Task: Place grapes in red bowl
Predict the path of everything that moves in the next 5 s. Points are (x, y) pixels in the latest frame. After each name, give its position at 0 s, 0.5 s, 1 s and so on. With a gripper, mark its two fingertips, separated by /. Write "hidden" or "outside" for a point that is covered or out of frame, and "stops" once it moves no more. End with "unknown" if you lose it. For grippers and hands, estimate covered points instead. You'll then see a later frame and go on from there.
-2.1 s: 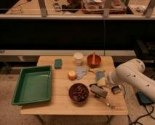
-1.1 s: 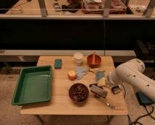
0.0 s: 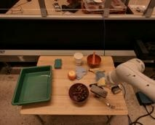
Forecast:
bunch of dark grapes: (80, 92) (80, 92) (80, 92) (80, 92) (80, 92) (80, 93) (80, 93) (79, 94) (77, 95) (79, 90) (82, 79)
purple bowl: (79, 93) (79, 93) (79, 93) (79, 93) (79, 93) (79, 93) (79, 93) (78, 94) (77, 95) stops
robot's right gripper: (111, 82)/(98, 84) (104, 74)/(90, 77) (97, 74)/(84, 79) (90, 86)/(77, 93) (85, 89)/(73, 97) (84, 87)/(72, 93) (85, 89)/(73, 94) (84, 90)/(74, 95) (79, 92)/(77, 93) (79, 87)/(78, 87) (83, 73)/(82, 73)

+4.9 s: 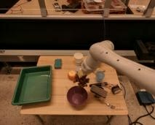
bunch of dark grapes: (81, 80) (83, 74) (88, 67) (91, 62) (94, 59) (97, 56) (95, 56) (96, 56) (98, 56) stops
robot's right gripper: (82, 75)/(81, 76) (84, 69)/(83, 69) (88, 63)/(87, 64) (94, 53)/(93, 53) (104, 48)/(103, 48) (101, 52)/(100, 51) (96, 54)/(95, 54) (97, 54)/(96, 54) (99, 54)/(98, 54) (102, 53)/(98, 53) (105, 53)/(94, 52)

